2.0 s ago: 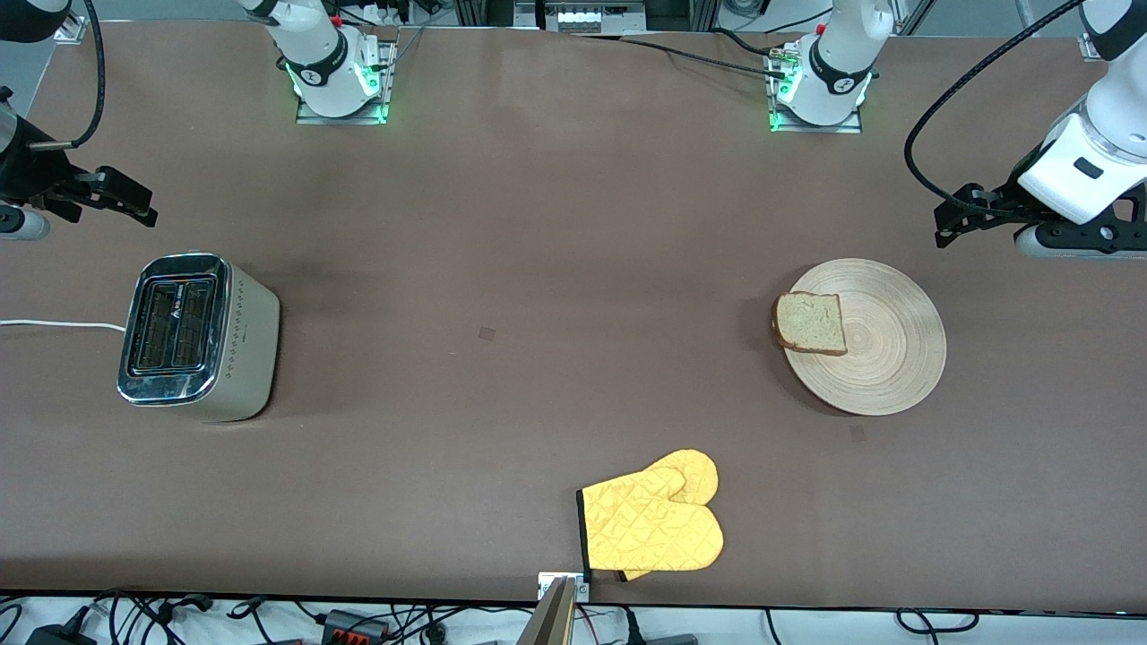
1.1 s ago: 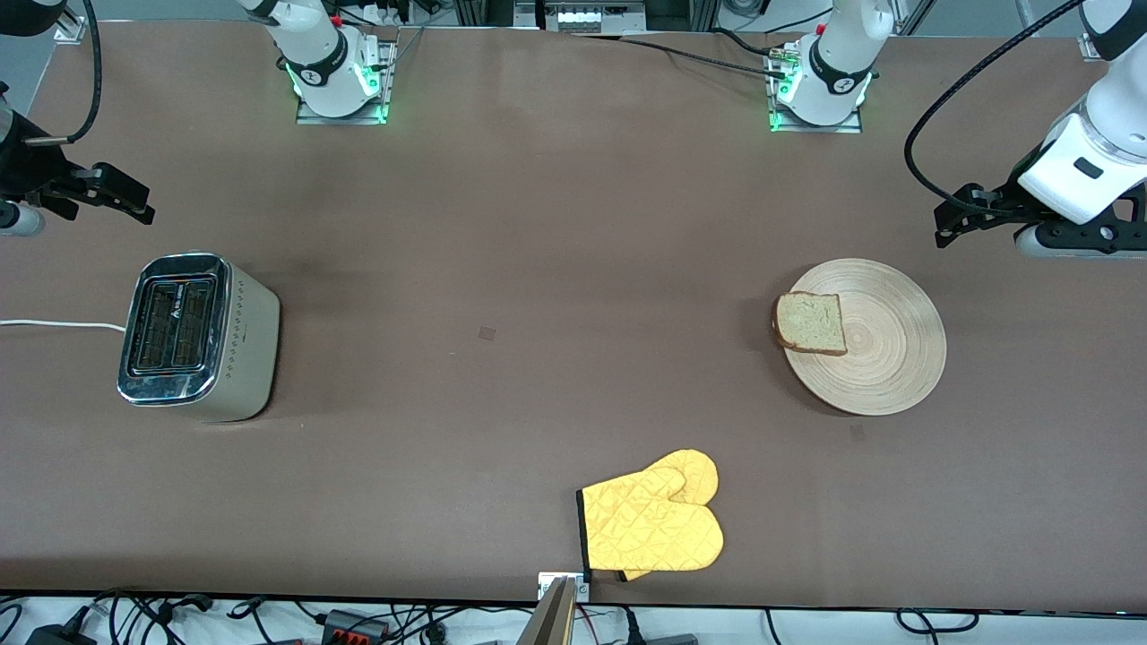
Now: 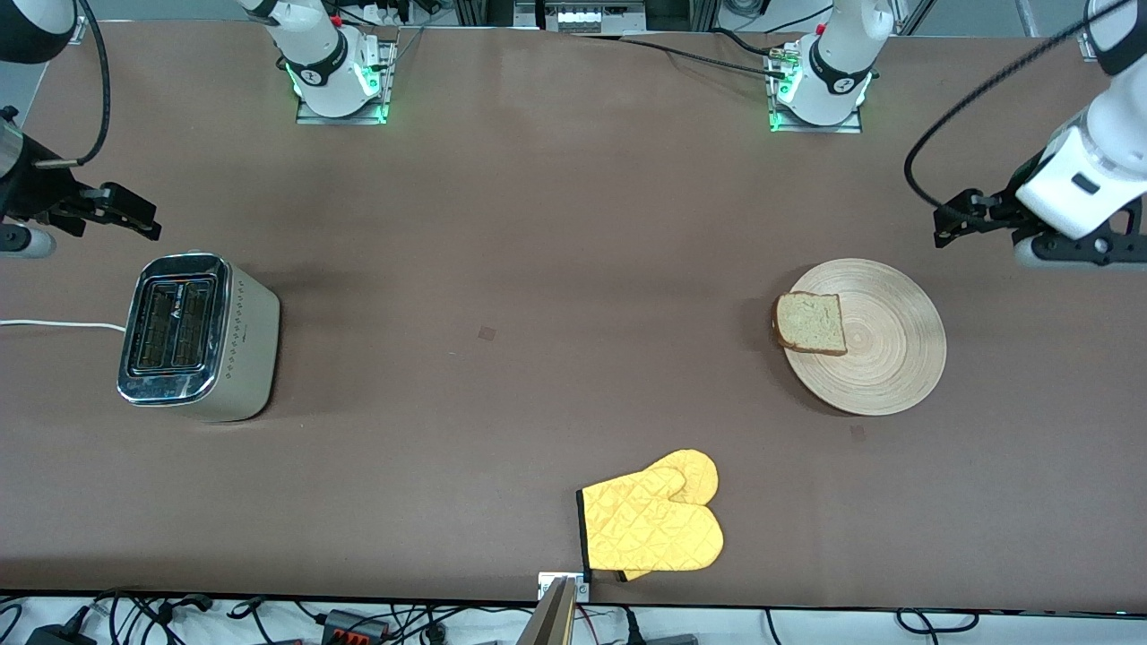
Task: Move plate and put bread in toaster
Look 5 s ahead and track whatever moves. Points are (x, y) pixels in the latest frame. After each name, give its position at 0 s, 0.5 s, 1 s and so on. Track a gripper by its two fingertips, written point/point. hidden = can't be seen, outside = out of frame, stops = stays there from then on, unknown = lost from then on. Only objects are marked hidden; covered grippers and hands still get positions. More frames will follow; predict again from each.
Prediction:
round wooden plate: (864, 337) (864, 337) (864, 337) (864, 337) (864, 337) (864, 337) (864, 337) (849, 339) (782, 336) (647, 352) (603, 341)
slice of bread: (810, 322) (810, 322) (810, 322) (810, 322) (810, 322) (810, 322) (810, 322) (794, 325) (728, 313) (593, 333) (553, 325)
robot's left gripper: (940, 241)/(1011, 242) (968, 268)/(1035, 267) (1018, 320)/(1061, 316) (1010, 342)/(1024, 343) (963, 340)/(971, 344) (940, 335)/(945, 340) (922, 327)/(923, 329) (921, 327)/(921, 328) (850, 338)/(850, 339) (705, 353)/(706, 354) (669, 338)/(670, 339)
robot's right gripper: (85, 230)/(154, 234) (113, 243)/(181, 245) (170, 260)/(235, 255) (171, 269)/(237, 264) (183, 271)/(248, 268) (209, 274)/(275, 268) (218, 274)/(283, 267) (217, 275)/(282, 268) (219, 277)/(284, 270) (220, 278)/(285, 271) (268, 294)/(321, 289)

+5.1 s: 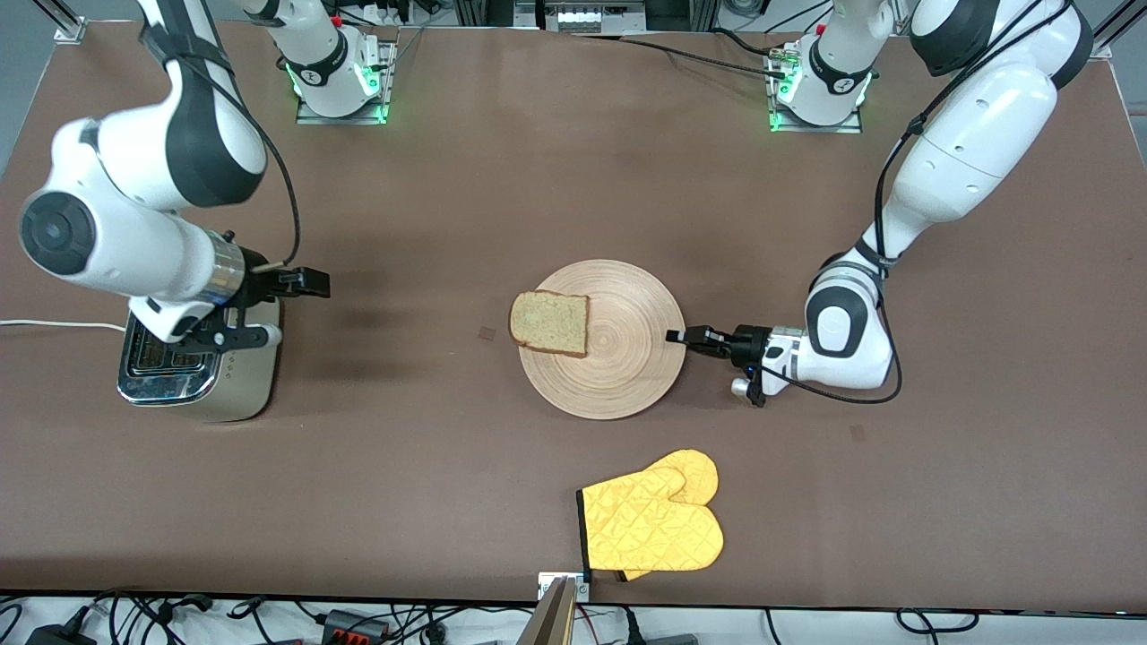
slice of bread: (550, 322) (539, 312) (539, 312) (539, 312) (539, 312) (539, 312) (539, 312) (539, 312) (539, 316) (536, 318) (520, 325)
robot's left gripper: (666, 336)/(668, 337) (655, 326)/(659, 330) (711, 338)/(722, 353) (786, 335)/(810, 354) (852, 345)/(895, 369) (912, 347)/(970, 376) (919, 315)/(992, 335) (977, 299)/(1052, 302) (960, 266)/(1033, 267) (956, 229)/(1028, 232) (964, 232)/(1038, 234)
robot's right gripper: (274, 295)/(324, 291) (326, 305)/(367, 303) (386, 305)/(418, 306) (458, 308)/(487, 310) (487, 311)/(515, 313) (497, 310)/(519, 311) (501, 311)/(517, 312) (506, 312)/(513, 312) (507, 316)/(511, 316) (506, 316)/(510, 316) (495, 322)/(499, 322)

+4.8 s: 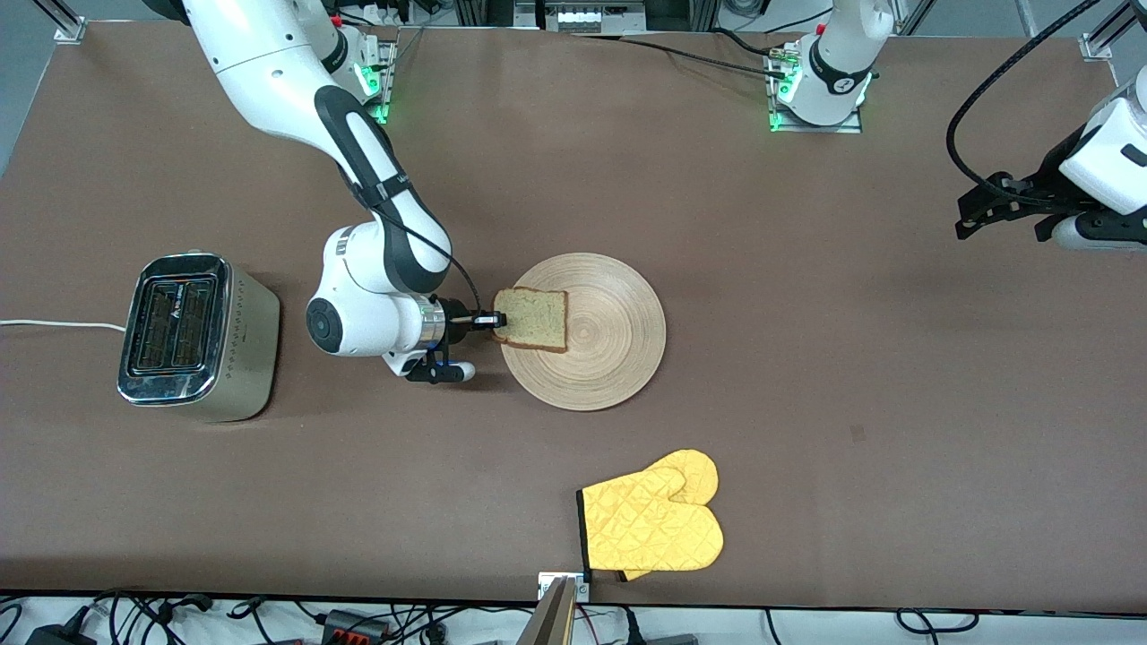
slice of bread: (530, 319) (504, 334) (478, 349) (452, 364) (294, 349) (196, 311) (167, 312) (162, 318) (169, 321) (179, 324) (188, 326)
robot's right gripper: (498, 319)/(502, 318) (479, 327)/(483, 327) (474, 341)/(479, 340) (419, 355)/(424, 353) (264, 336)/(270, 336) (159, 294)/(167, 294) (133, 297)/(140, 298) (127, 307)/(135, 308) (138, 309)/(145, 310) (149, 318)/(174, 321) (136, 321)/(206, 327)

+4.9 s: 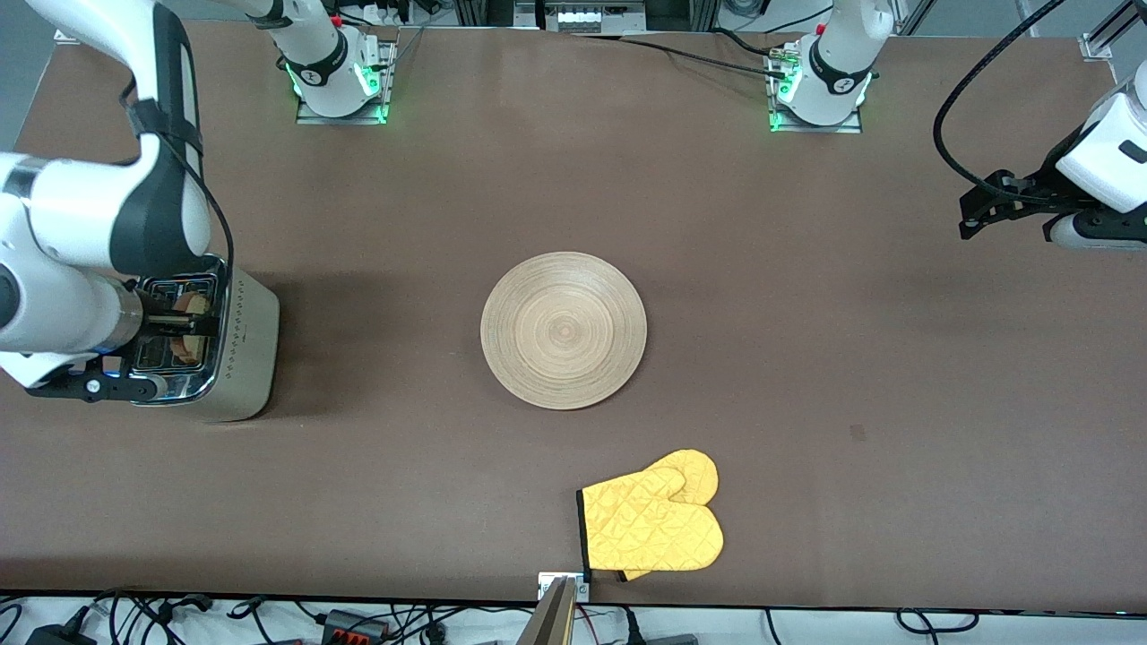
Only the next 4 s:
robot's right gripper: (136, 321)/(203, 326) (145, 322)/(212, 327) (137, 324)/(202, 329) (67, 317)/(133, 322) (60, 299)/(129, 303) (88, 243)/(154, 245) (79, 229)/(147, 231) stops

